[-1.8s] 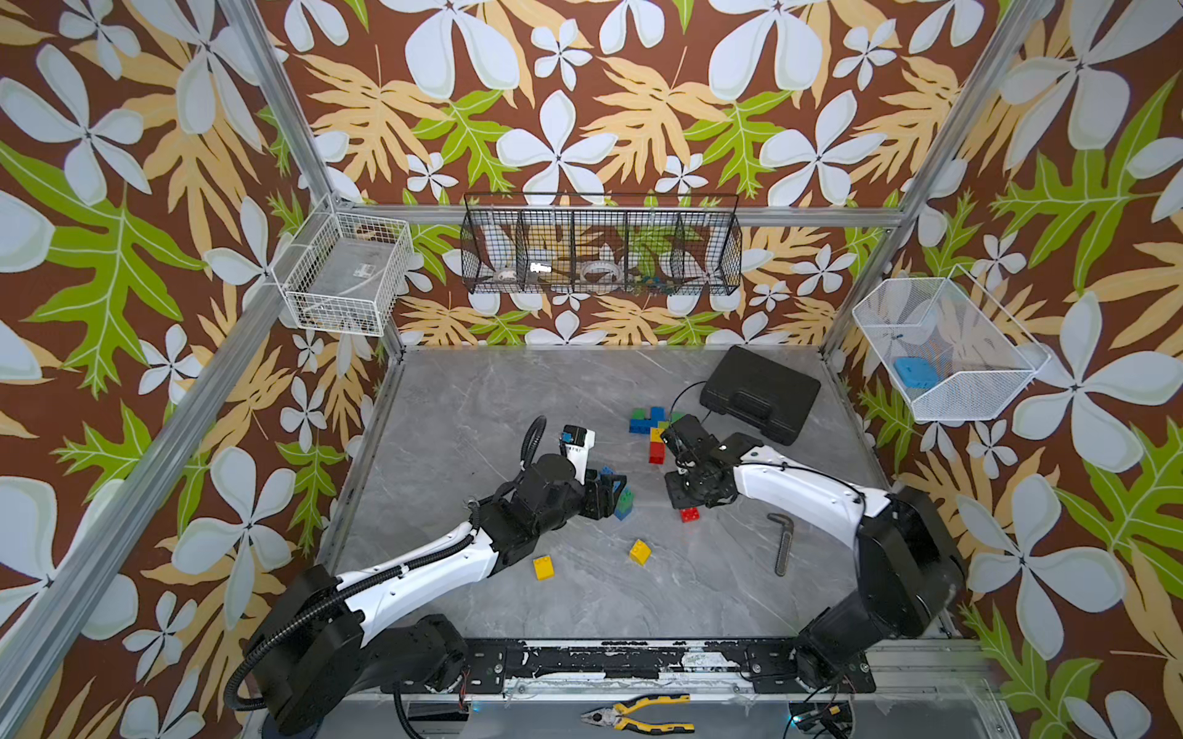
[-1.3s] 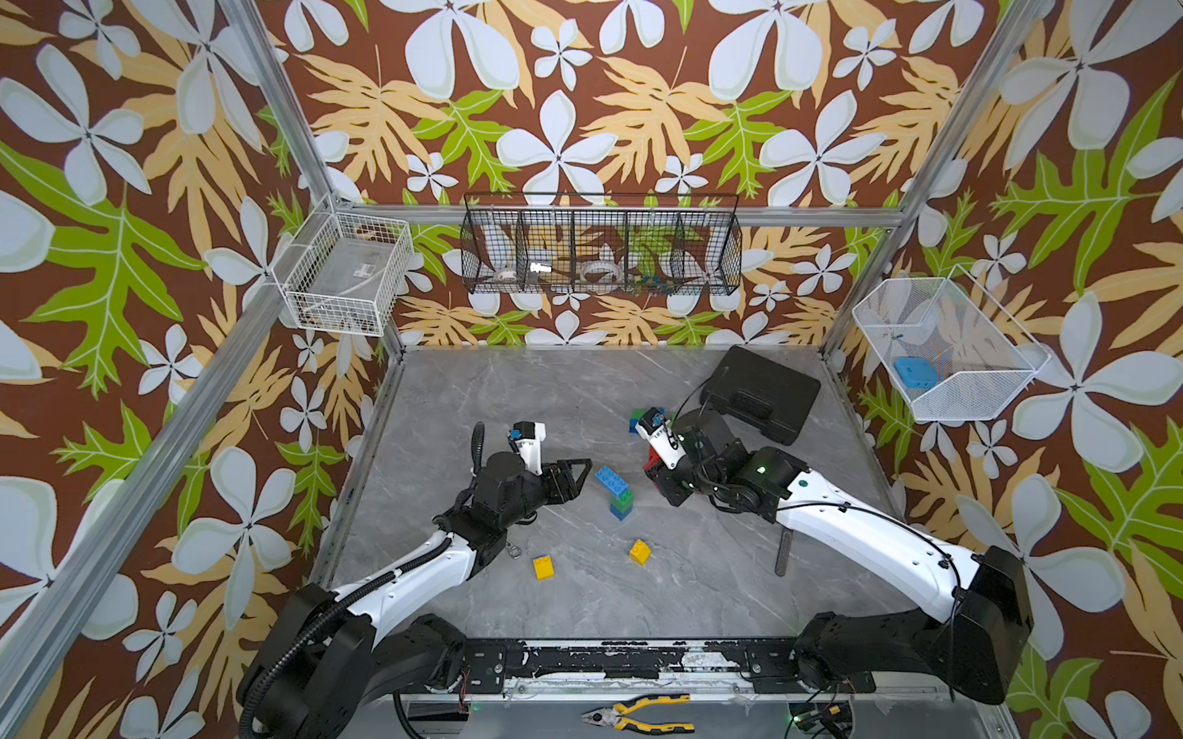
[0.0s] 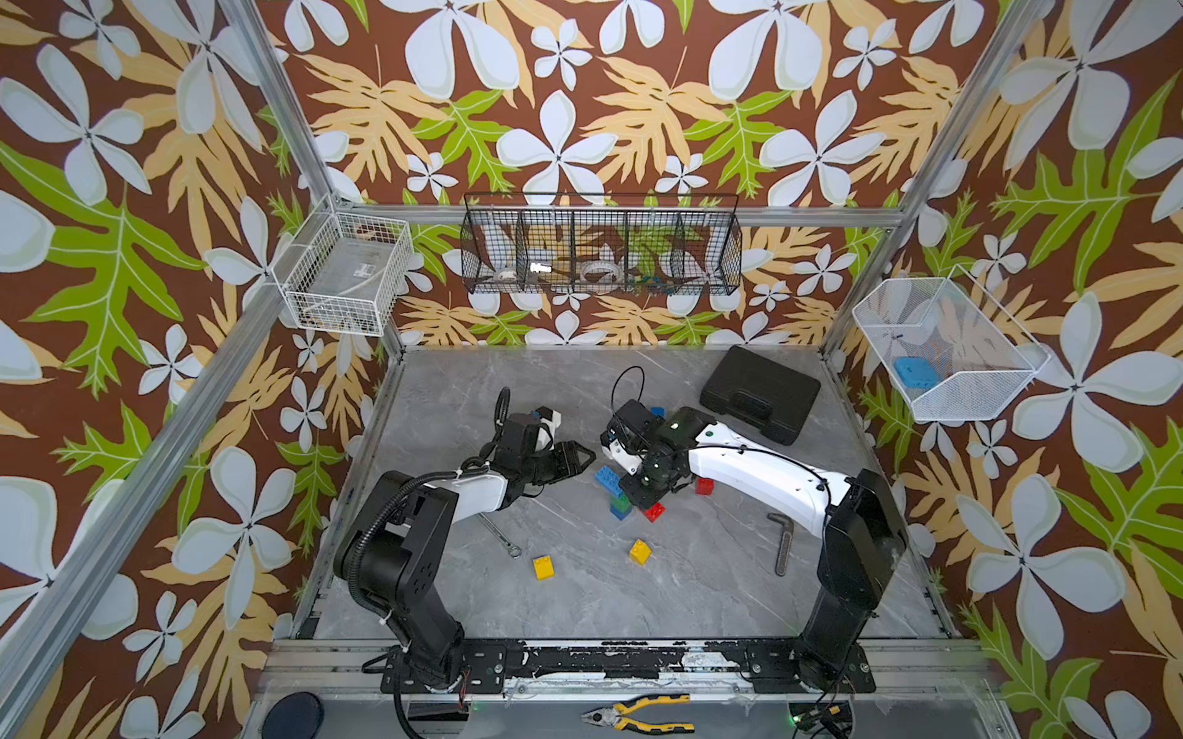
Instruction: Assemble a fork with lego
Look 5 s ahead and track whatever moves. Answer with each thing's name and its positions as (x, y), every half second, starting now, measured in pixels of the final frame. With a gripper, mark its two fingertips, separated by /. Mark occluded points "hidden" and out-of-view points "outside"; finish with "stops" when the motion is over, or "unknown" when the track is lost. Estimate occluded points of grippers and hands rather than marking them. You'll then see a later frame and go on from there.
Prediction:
robot's left gripper: (578, 462)/(595, 456) (582, 468)/(597, 462) (583, 469)/(599, 464) (586, 472)/(601, 467) (587, 471)/(602, 466) (587, 471)/(602, 467) (587, 471)/(602, 467) (576, 470)/(593, 464) (550, 461)/(569, 453) (607, 454)/(631, 459) (614, 452)/(638, 458)
robot's right gripper: (633, 501)/(644, 492) (628, 500)/(639, 491) (624, 499)/(634, 490) (624, 501)/(634, 492) (624, 502)/(634, 493) (624, 503)/(635, 494) (610, 506)/(639, 481) (616, 479)/(655, 452) (672, 454)/(713, 450) (696, 478)/(728, 480) (696, 480)/(718, 482)

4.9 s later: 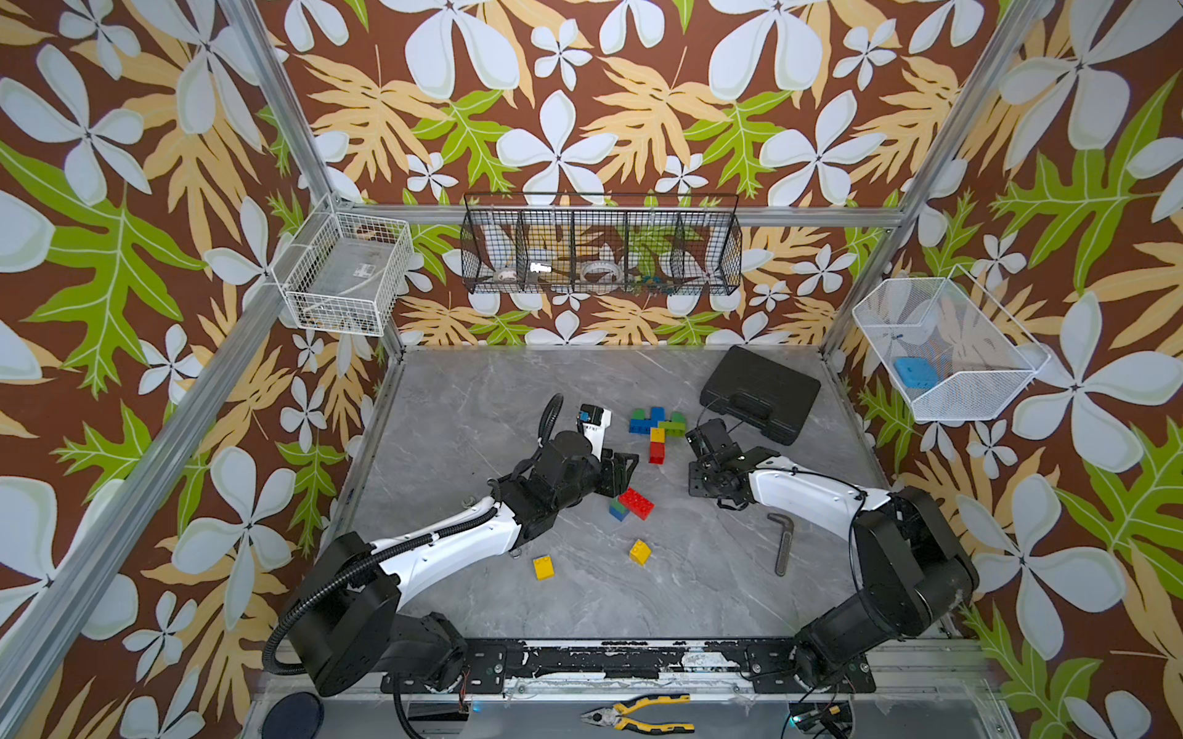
robot's left gripper: (613, 453)/(637, 458) (614, 453)/(638, 459) (614, 454)/(638, 460) (576, 447)/(601, 450) (554, 474)/(576, 468) (571, 476)/(590, 470) (575, 474)/(593, 468) (580, 468)/(594, 463) stops
robot's right gripper: (696, 481)/(718, 482) (696, 477)/(715, 480) (699, 479)/(714, 482) (669, 453)/(682, 450) (617, 481)/(626, 470) stops

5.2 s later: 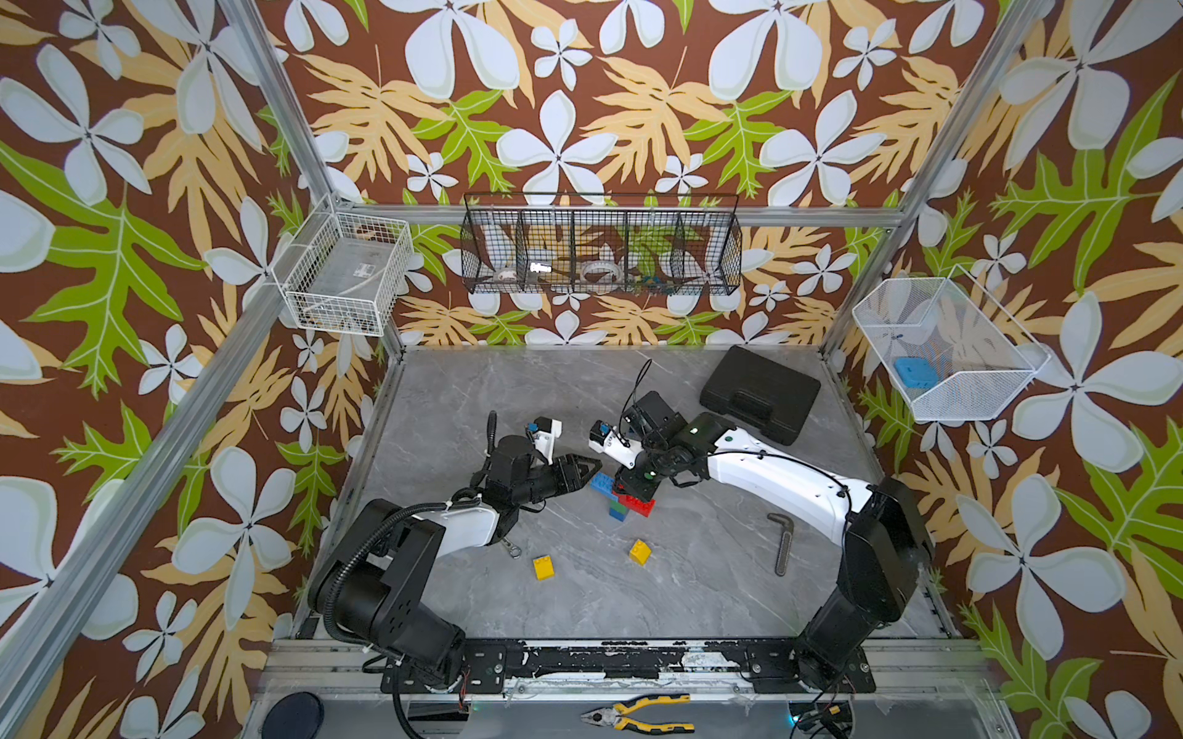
yellow brick: (640, 551) (640, 551) (640, 551) (640, 551) (640, 551) (640, 551) (640, 551) (640, 551) (639, 542) (638, 526) (638, 479)
robot's left gripper: (589, 468)/(601, 464) (592, 467)/(603, 463) (593, 468)/(604, 465) (594, 468)/(605, 465) (585, 462)/(600, 458) (576, 488)/(597, 488) (572, 504)/(592, 502) (571, 502)/(591, 500) (572, 500)/(592, 498) (566, 466)/(586, 463) (598, 455)/(615, 456)
robot's right gripper: (616, 490)/(623, 479) (616, 492)/(623, 481) (618, 494)/(626, 484) (615, 498)/(630, 478) (619, 478)/(653, 445) (639, 533)/(670, 505) (640, 558)/(662, 534) (629, 559)/(644, 539) (630, 555)/(639, 543) (632, 541)/(639, 529) (630, 482)/(639, 470)

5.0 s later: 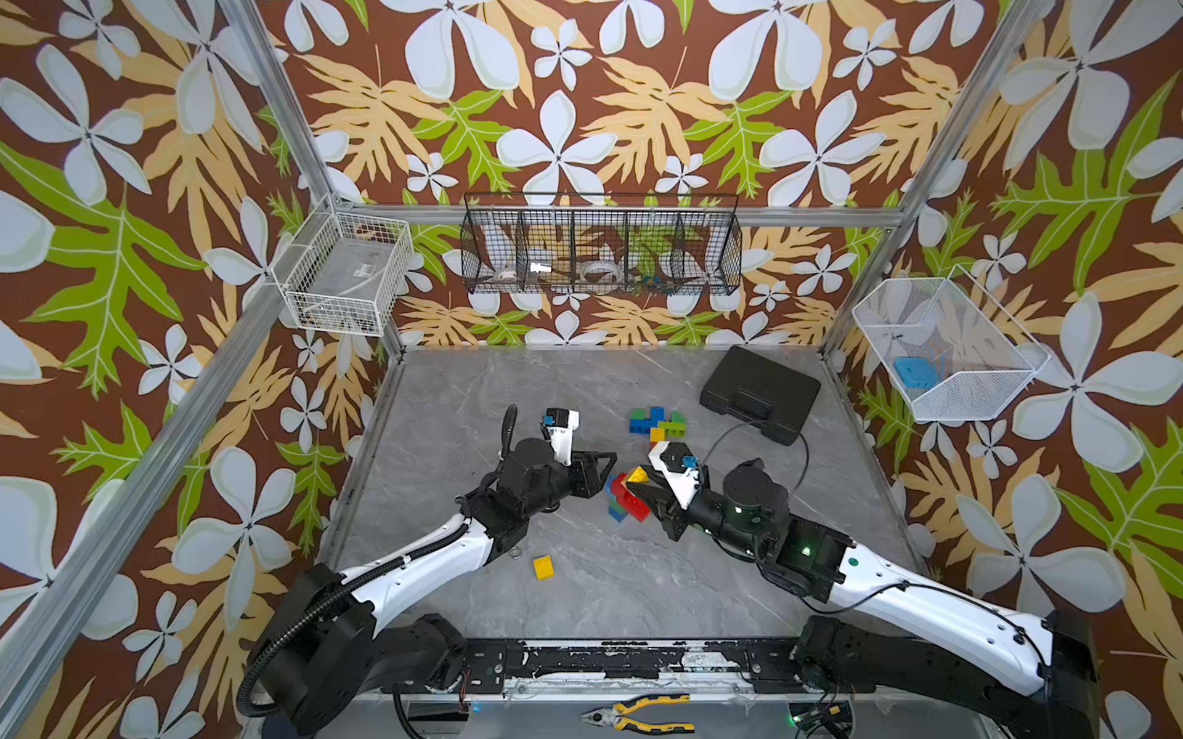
yellow brick: (638, 479) (662, 429) (658, 452) (660, 476) (657, 487) (654, 495) (647, 501) stops
robot's left gripper: (598, 455)/(615, 456) (593, 451)/(609, 452) (598, 453)/(612, 453) (609, 459)/(623, 460) (614, 470)/(626, 471) stops
robot's right gripper: (630, 482)/(639, 470) (652, 431)/(666, 421) (647, 453)/(659, 444) (652, 486)/(662, 477) (648, 493)/(658, 483) (648, 501)/(657, 492) (641, 507)/(649, 497) stops

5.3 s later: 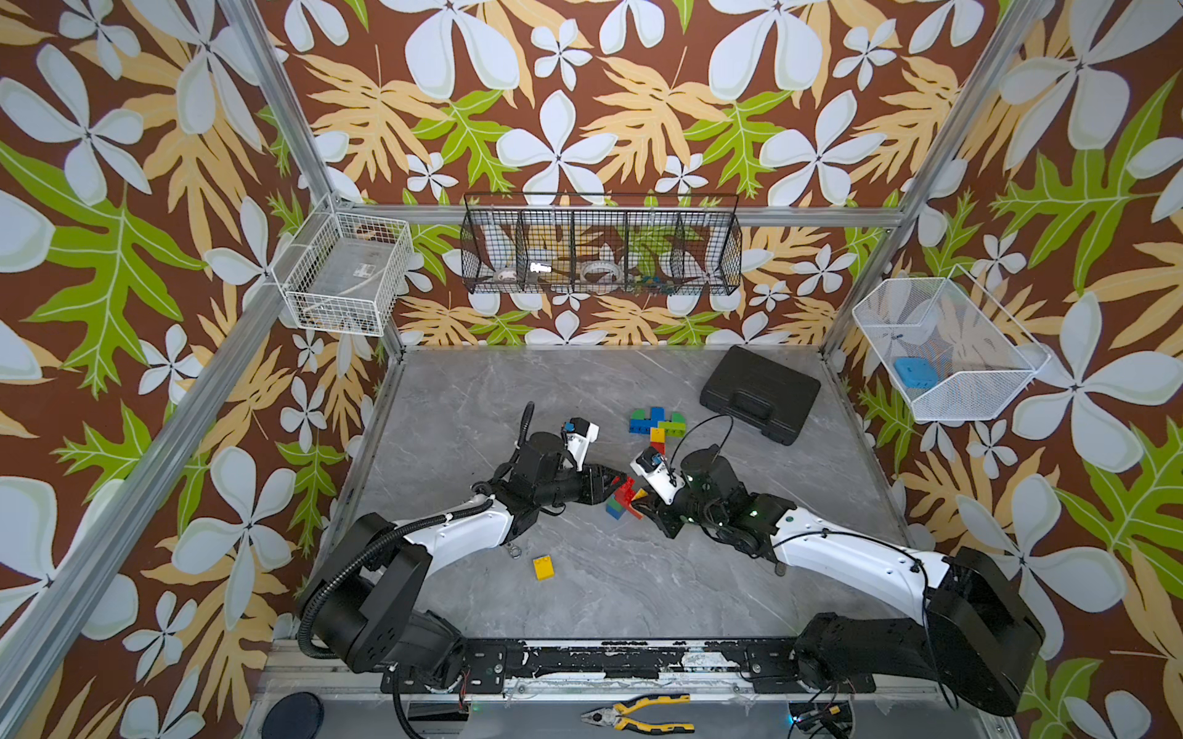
robot's right gripper: (634, 504)/(642, 494) (633, 504)/(641, 494) (634, 503)/(642, 493) (633, 503)/(641, 493) (634, 504)/(642, 494) (631, 503)/(638, 493) (630, 501)/(637, 491) (630, 499)/(638, 490) (630, 500)/(638, 490) (628, 501)/(639, 488) (623, 491)/(647, 467)

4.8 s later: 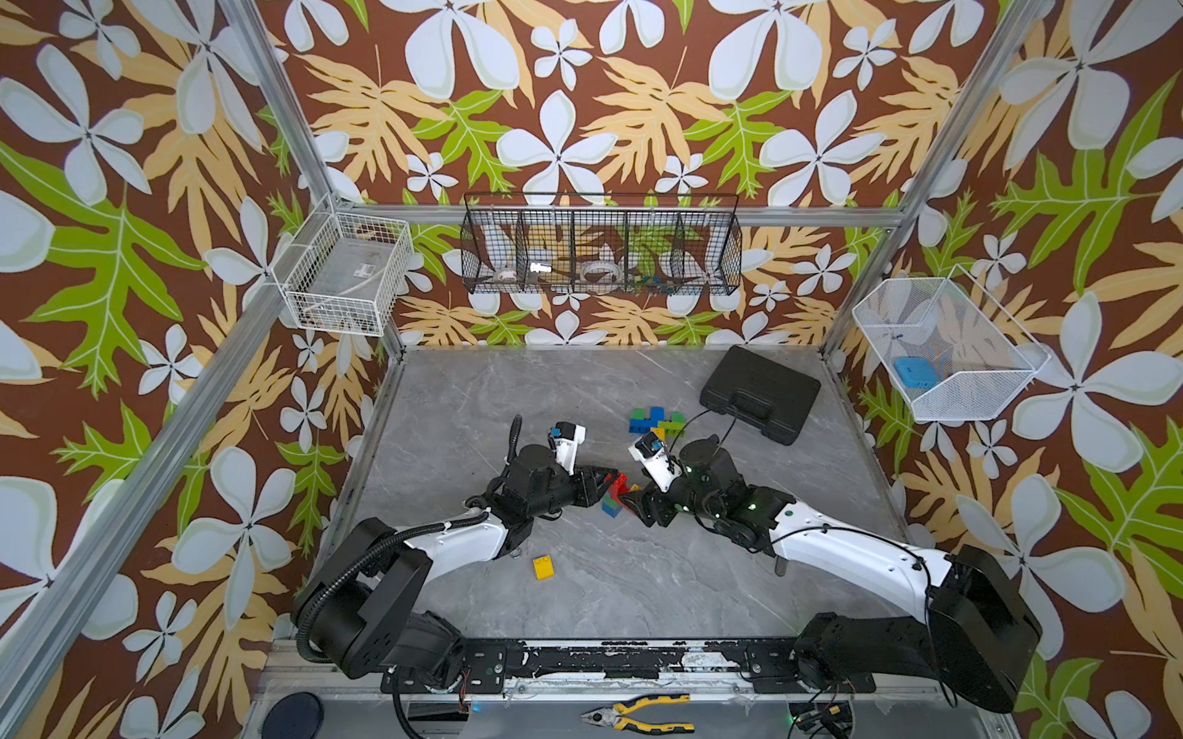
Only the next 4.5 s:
yellow brick: (543, 567) (543, 567) (543, 567) (543, 567) (543, 567) hidden hidden hidden hidden (624, 538)
robot's left gripper: (607, 476)/(616, 476) (607, 475)/(616, 476) (607, 469)/(618, 469) (598, 459)/(610, 459) (498, 476)/(511, 467) (472, 497)/(487, 483) (475, 497)/(489, 484) (476, 497)/(491, 485) (495, 487)/(510, 476) (575, 426)/(589, 420)
robot's right gripper: (620, 497)/(642, 472) (626, 487)/(651, 463) (627, 485)/(653, 462) (620, 491)/(649, 462) (546, 549)/(577, 519) (531, 565)/(563, 550) (532, 565)/(557, 554) (535, 563)/(551, 556) (573, 550)/(581, 546) (621, 535)/(633, 529)

